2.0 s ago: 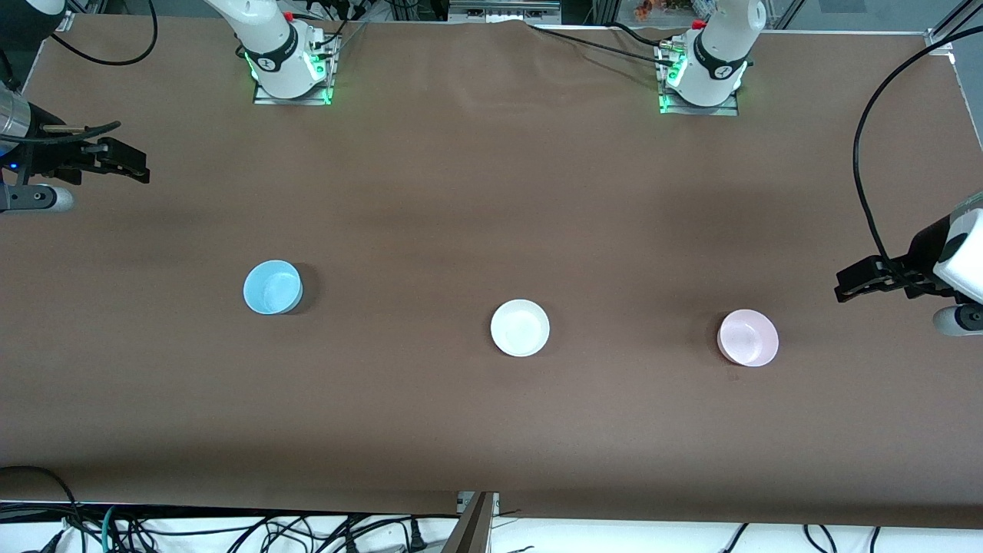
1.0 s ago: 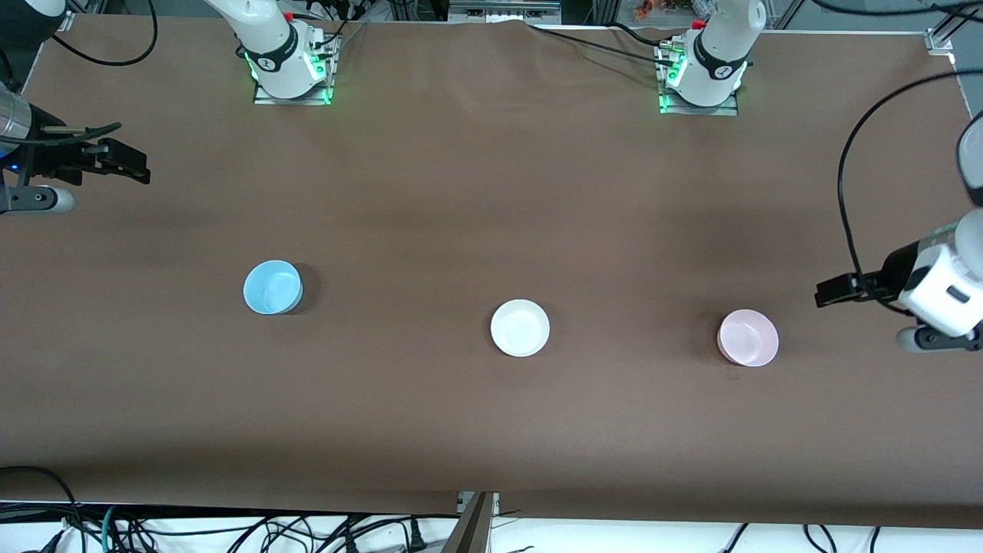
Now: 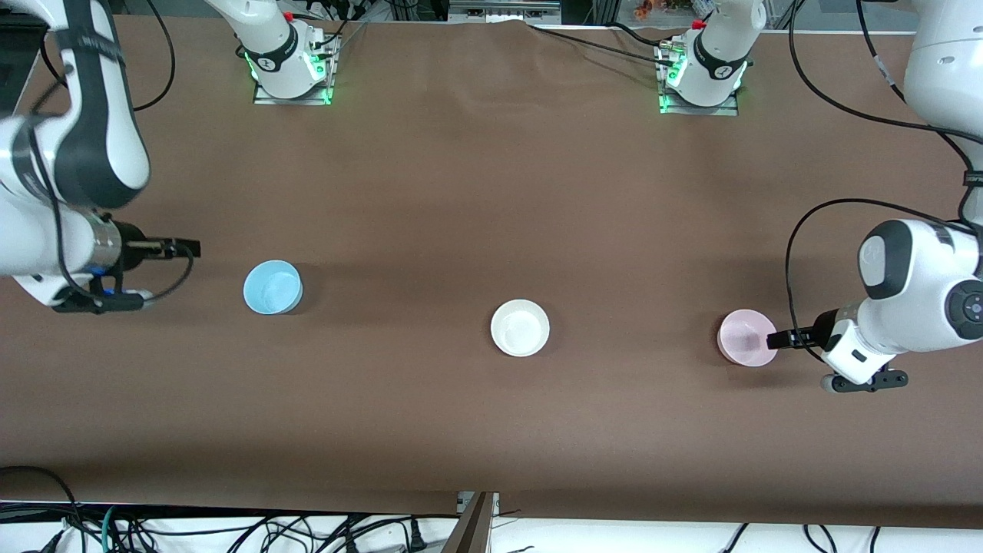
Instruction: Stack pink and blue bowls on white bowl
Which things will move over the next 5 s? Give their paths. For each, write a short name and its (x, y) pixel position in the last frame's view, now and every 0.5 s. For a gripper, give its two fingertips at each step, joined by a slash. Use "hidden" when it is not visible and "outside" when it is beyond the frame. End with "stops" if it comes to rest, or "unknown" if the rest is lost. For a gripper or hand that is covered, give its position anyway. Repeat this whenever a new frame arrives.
blue bowl: (273, 287) (273, 287) (273, 287) (273, 287) (273, 287) (277, 288) (278, 288) (279, 288) (280, 290) (285, 289) (296, 284)
pink bowl: (748, 338) (748, 338) (748, 338) (748, 338) (748, 338) (749, 338) (750, 336) (735, 340) (690, 345) (624, 343) (569, 334)
robot's left gripper: (770, 344)/(811, 340) (763, 335)/(802, 332) (757, 334)/(793, 332) (763, 332)/(793, 331) (766, 333)/(784, 332) (770, 333)/(779, 333) (773, 334)/(774, 334) (767, 336)/(768, 336) (715, 341)/(717, 340) (644, 331)/(645, 330) (588, 318)/(589, 318)
robot's right gripper: (145, 253)/(196, 252) (190, 281)/(232, 282) (207, 286)/(247, 288) (215, 289)/(254, 291) (229, 292)/(260, 292) (250, 292)/(257, 292) (254, 290)/(255, 290) (255, 288)/(256, 288) (255, 293)/(256, 293) (259, 292)/(260, 292) (270, 288)/(271, 288)

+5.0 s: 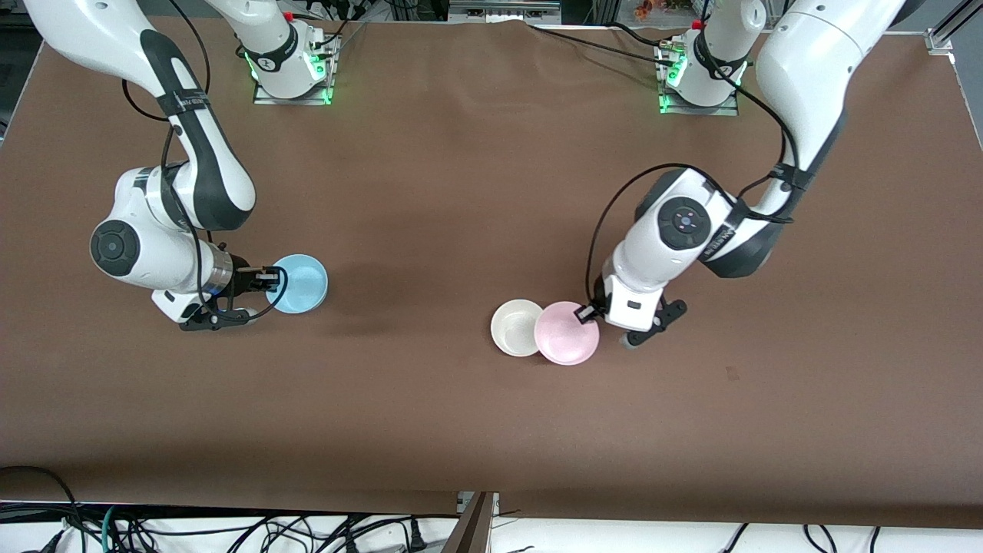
blue bowl: (296, 284) (310, 281) (319, 280) (330, 280) (344, 281) (356, 282) (363, 283) (366, 284) (372, 284) (386, 287) (402, 290)
pink bowl: (567, 333) (536, 327) (530, 329) (524, 331) stops
robot's left gripper: (586, 317)/(587, 317) (556, 310)/(557, 309) (550, 312)/(551, 311) (537, 314)/(538, 313) (537, 313)/(537, 313) (536, 312)/(537, 311) (536, 310)/(537, 309) (537, 308)/(537, 307) (536, 308)/(537, 307) (535, 309)/(536, 308) (532, 315)/(541, 306)
robot's right gripper: (271, 288)/(272, 288) (286, 286)/(287, 286) (291, 285)/(292, 285) (304, 284)/(305, 284) (317, 284)/(318, 284) (330, 283)/(331, 283) (338, 283)/(339, 283) (340, 284)/(341, 284) (346, 284)/(347, 284) (360, 284)/(361, 284) (369, 285)/(370, 286)

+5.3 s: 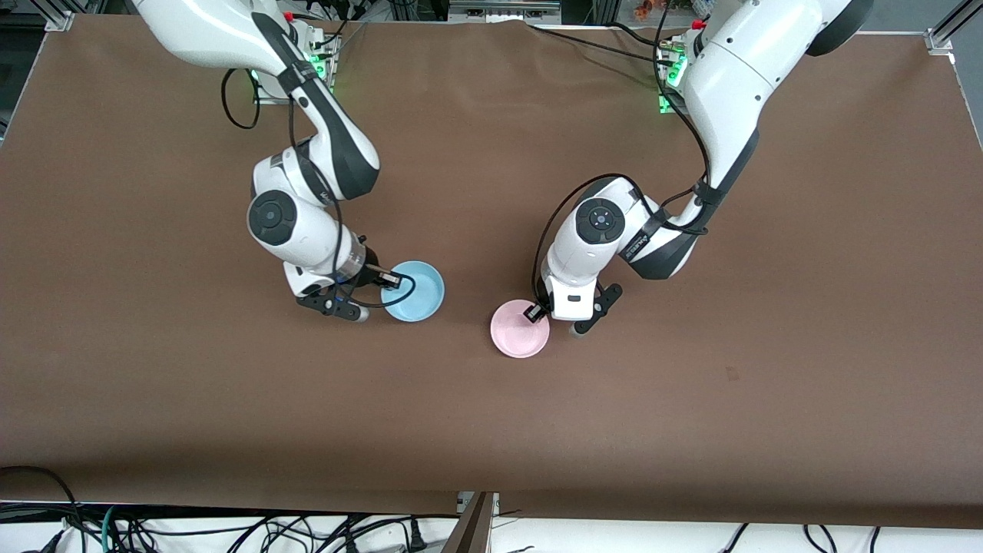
blue bowl: (412, 292) (445, 298) (488, 306) (504, 314) (518, 322) stops
robot's left gripper: (533, 318)/(543, 309) (551, 344)/(559, 334) (621, 362)/(629, 351) (699, 357)/(710, 348) (753, 342)/(767, 333) (763, 324)/(779, 317) (764, 321)/(780, 314) (794, 309)/(813, 301) (847, 302)/(869, 298) (832, 299)/(858, 296) (832, 297)/(859, 295)
robot's right gripper: (388, 286)/(389, 286) (422, 290)/(423, 291) (467, 298)/(468, 298) (492, 303)/(493, 304) (493, 314)/(494, 314) (491, 316)/(497, 318) (473, 309)/(507, 321) (393, 306)/(440, 309) (263, 286)/(313, 276) (161, 234)/(221, 228) (70, 183)/(139, 184)

